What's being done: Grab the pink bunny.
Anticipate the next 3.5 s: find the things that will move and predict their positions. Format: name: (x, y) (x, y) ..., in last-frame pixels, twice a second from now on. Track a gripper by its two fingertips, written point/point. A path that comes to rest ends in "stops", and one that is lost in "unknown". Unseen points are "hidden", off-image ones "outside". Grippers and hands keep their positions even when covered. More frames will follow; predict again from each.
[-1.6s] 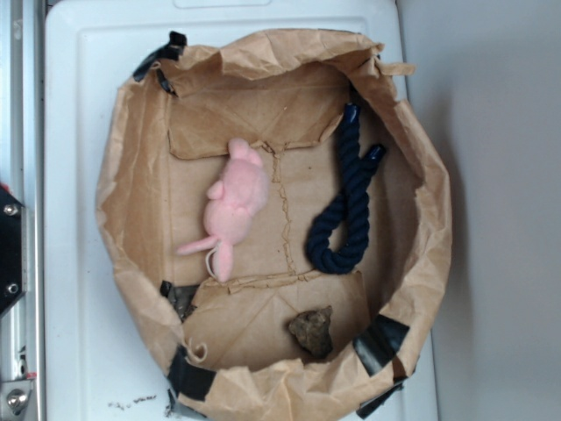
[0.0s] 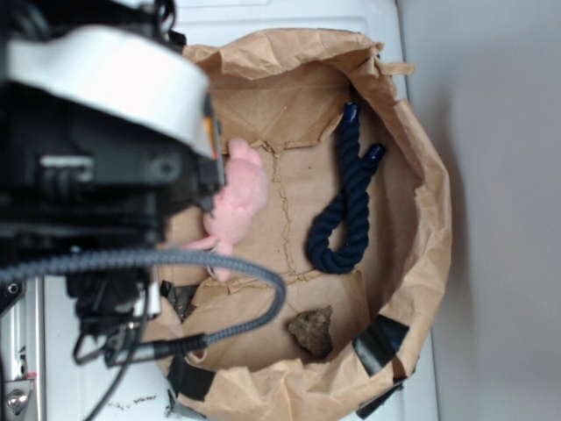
pink plush bunny: (232, 203) (232, 203) (232, 203) (232, 203) (232, 203) (234, 203) (244, 201) (253, 200)
black robot gripper: (118, 171)/(140, 285) (162, 175)/(186, 281) (206, 178)/(232, 278) (221, 181)/(248, 272) (217, 184)/(244, 266) (214, 188)/(240, 258) (218, 198)/(239, 247) (223, 203)/(241, 238)

